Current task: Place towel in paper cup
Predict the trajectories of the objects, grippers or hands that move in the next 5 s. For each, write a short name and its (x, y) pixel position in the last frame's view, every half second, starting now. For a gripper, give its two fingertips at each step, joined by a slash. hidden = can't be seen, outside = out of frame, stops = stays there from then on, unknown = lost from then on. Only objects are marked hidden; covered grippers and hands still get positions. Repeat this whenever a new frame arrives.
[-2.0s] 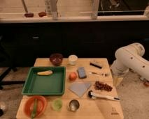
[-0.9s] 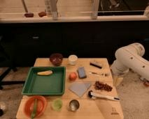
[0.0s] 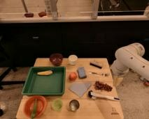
robot's right gripper: (115, 86)/(111, 69) (115, 85)/(110, 68) (105, 86)/(101, 71) (99, 89)/(98, 74) (99, 89)/(98, 74) (94, 94)/(94, 78) (89, 97)/(89, 81) (84, 97)/(84, 82) (83, 97)/(83, 82) (83, 97)/(83, 83) (83, 95)/(83, 87)

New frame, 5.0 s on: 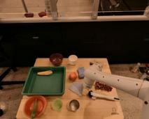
gray towel: (80, 88) (79, 90) (78, 89) (76, 87) (69, 83) (68, 81) (67, 80) (61, 74) (62, 66) (63, 65) (59, 63)
robot's right gripper: (83, 95)/(83, 87) (84, 91)/(84, 90) (85, 91)/(85, 90) (83, 87)/(83, 86) (76, 82)/(76, 81) (75, 81)/(75, 80) (75, 80)/(75, 79) (69, 74)/(69, 73) (69, 68)/(69, 68) (69, 67)/(69, 67) (68, 66)/(68, 66)

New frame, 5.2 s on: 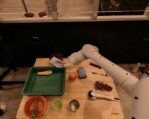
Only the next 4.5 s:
gray towel: (58, 63) (58, 58) (58, 54) (61, 53) (64, 53) (65, 53) (67, 52) (68, 53) (69, 55) (70, 58)
robot's right gripper: (64, 65)/(64, 64) (63, 60)/(63, 59) (65, 57)/(65, 56) (67, 56)/(68, 55) (70, 56)/(70, 55) (71, 57)/(71, 56) (72, 56)/(72, 55) (73, 57)/(74, 54) (72, 60)/(74, 51) (72, 60)/(75, 51)

